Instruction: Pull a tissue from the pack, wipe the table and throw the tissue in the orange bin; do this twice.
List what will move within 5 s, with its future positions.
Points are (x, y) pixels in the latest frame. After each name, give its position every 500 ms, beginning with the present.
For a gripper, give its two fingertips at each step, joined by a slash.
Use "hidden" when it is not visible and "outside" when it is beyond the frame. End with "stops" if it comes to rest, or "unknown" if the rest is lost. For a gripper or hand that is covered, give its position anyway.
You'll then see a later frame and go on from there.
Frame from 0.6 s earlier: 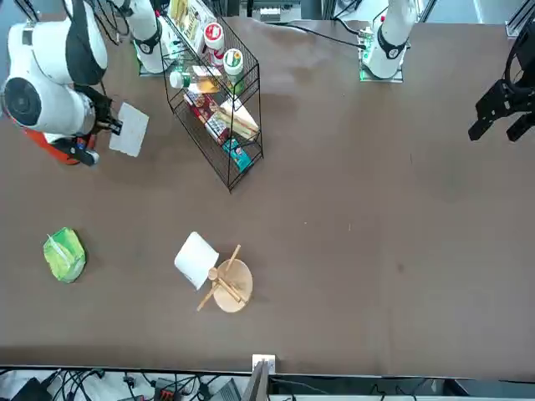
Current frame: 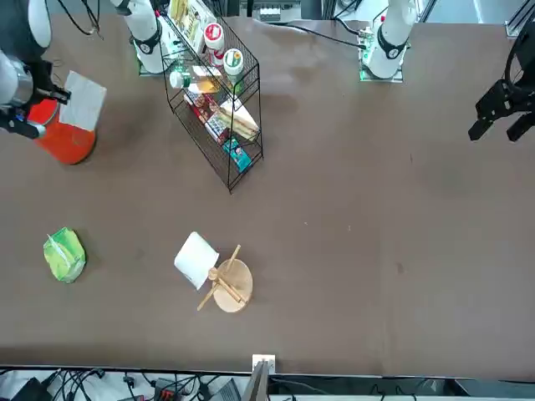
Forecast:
white tissue: (83, 100) (58, 92) (34, 83) (25, 86) (32, 103) (38, 108) hidden hidden hidden hidden hidden
left gripper: (69, 95)/(67, 102) (48, 87)/(46, 93) (27, 79)/(26, 85) (20, 84)/(19, 90) (27, 100)/(26, 106) (33, 98)/(29, 111) (31, 104)/(20, 115) (22, 120)/(0, 123) (25, 131)/(0, 135) (39, 131)/(6, 136) (62, 127)/(26, 132)

